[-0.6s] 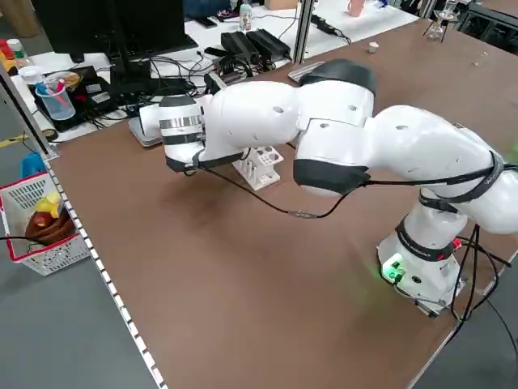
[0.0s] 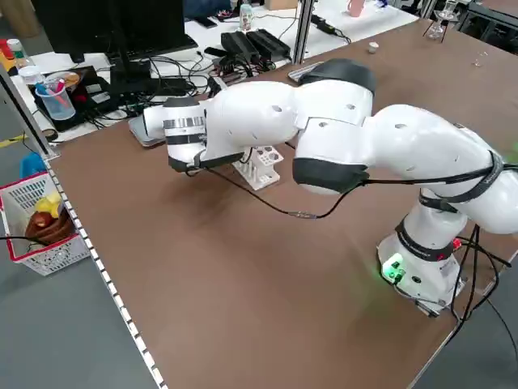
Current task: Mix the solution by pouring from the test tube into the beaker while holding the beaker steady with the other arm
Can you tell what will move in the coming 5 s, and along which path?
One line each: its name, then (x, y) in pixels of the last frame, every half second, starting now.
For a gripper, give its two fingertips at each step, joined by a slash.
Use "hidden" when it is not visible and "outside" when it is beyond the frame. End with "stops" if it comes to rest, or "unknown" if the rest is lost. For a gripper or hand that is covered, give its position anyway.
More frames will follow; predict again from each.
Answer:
robot gripper: (255, 108)/(260, 113) (255, 113)/(260, 118) (256, 118)/(260, 123) (256, 122)/(261, 127) (256, 124)/(261, 128) (256, 124)/(261, 129) (256, 124)/(261, 129) (256, 125)/(261, 130) (252, 120)/(264, 132) (248, 102)/(264, 118) (243, 65)/(259, 80)

